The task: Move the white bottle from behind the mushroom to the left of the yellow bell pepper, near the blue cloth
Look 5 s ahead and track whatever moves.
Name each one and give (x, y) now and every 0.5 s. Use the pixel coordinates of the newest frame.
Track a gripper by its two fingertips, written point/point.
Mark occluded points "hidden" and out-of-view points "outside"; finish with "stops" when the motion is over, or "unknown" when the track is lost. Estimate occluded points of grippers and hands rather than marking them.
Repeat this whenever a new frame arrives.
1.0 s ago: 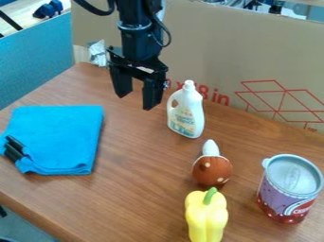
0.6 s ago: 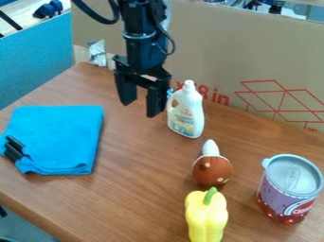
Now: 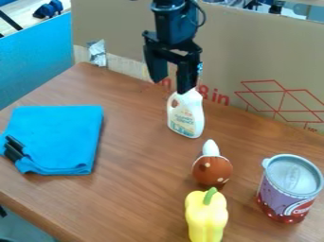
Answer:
white detergent bottle: (186, 111) (186, 111) (188, 112) (189, 111) (191, 104) (156, 113) (105, 165) (96, 181) (101, 182) (99, 185) (99, 185)
black robot gripper: (160, 80)/(184, 92) (169, 83)/(192, 94) (176, 89)/(195, 99) (181, 91)/(195, 97) (179, 82)/(192, 87) (141, 89)/(154, 95) (90, 137)/(103, 145) (80, 153)/(94, 163) (86, 155)/(100, 167) (76, 143)/(97, 161) (108, 95)/(133, 112)

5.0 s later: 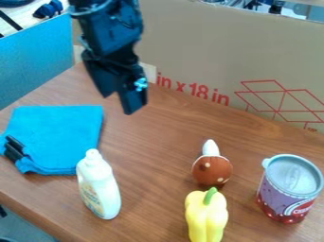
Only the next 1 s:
black robot gripper: (108, 95)/(133, 112) (119, 92)/(143, 110) (130, 90)/(154, 108)

